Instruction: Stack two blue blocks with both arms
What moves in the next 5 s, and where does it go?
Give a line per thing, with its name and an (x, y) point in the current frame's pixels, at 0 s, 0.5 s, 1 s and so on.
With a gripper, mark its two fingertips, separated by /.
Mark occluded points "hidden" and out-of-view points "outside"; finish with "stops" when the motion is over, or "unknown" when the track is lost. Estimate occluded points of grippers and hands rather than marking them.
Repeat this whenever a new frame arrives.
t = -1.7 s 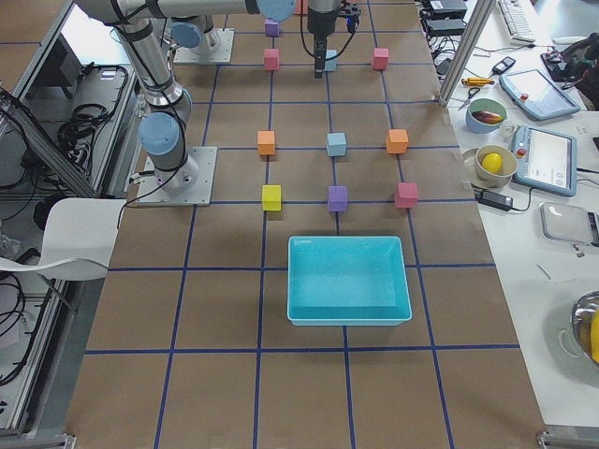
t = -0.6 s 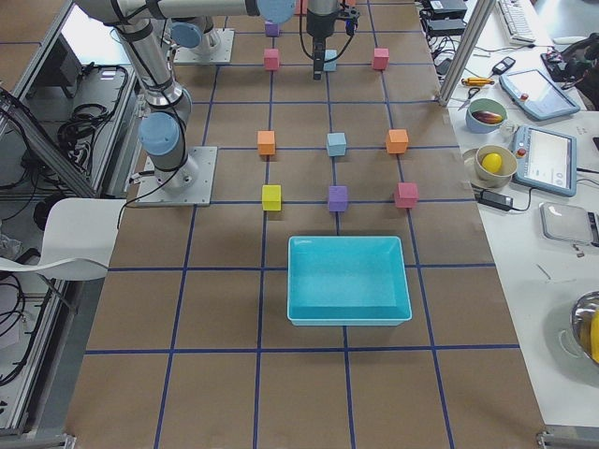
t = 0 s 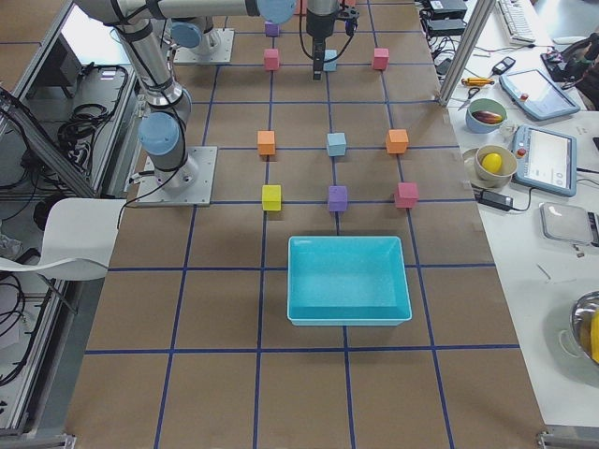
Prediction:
light blue block: (336, 144) (336, 144) (336, 144) (336, 144) (336, 144) (336, 144) (336, 144) (335, 145) (339, 139) (351, 122) (365, 107)
robot's right gripper: (317, 60)/(317, 79) (317, 61)/(317, 80) (317, 62)/(317, 80) (316, 66)/(315, 84) (328, 90)/(328, 108) (341, 113)/(343, 131) (340, 127)/(343, 145) (340, 137)/(342, 154) (339, 144)/(341, 155) (353, 128)/(354, 138) (369, 102)/(369, 112)

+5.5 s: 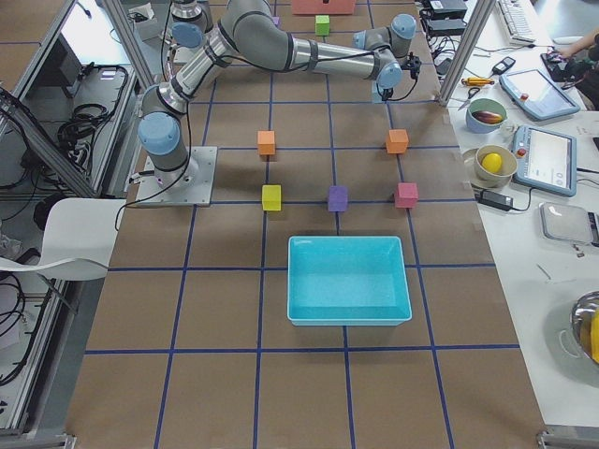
light blue block: hidden hidden hidden hidden hidden hidden hidden (369, 57) (373, 67) (378, 79) (379, 83)
robot's left gripper: outside/(324, 2) (330, 17)/(332, 30) (334, 40)/(334, 53) (330, 53)/(330, 66) (325, 60)/(325, 72) (328, 60)/(328, 68) (345, 53)/(346, 60) (363, 58)/(363, 65) (376, 72)/(375, 79) (374, 84)/(373, 93) (377, 84)/(376, 92)
robot's right gripper: (384, 91)/(384, 101) (383, 94)/(383, 103) (382, 96)/(382, 105) (381, 97)/(381, 107) (383, 92)/(382, 108) (384, 86)/(383, 103) (384, 73)/(383, 91) (376, 65)/(376, 85) (337, 63)/(338, 83) (323, 63)/(323, 82) (316, 64)/(316, 83)

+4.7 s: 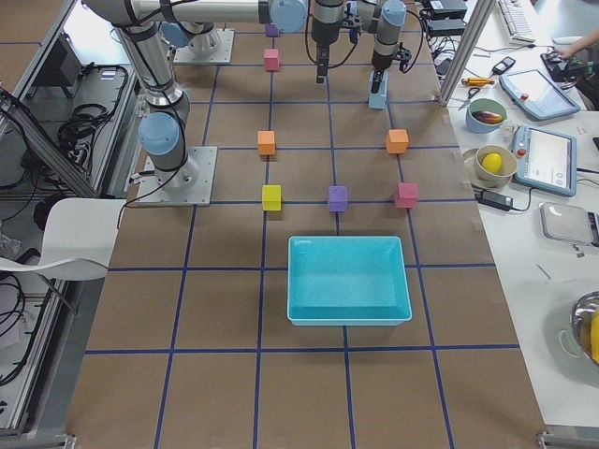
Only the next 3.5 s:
robot's left gripper: (375, 84)/(374, 93) (377, 85)/(376, 93) (377, 83)/(375, 96) (377, 73)/(375, 88) (360, 36)/(358, 50) (337, 3)/(336, 16) (327, 1)/(326, 14) outside/(320, 6)

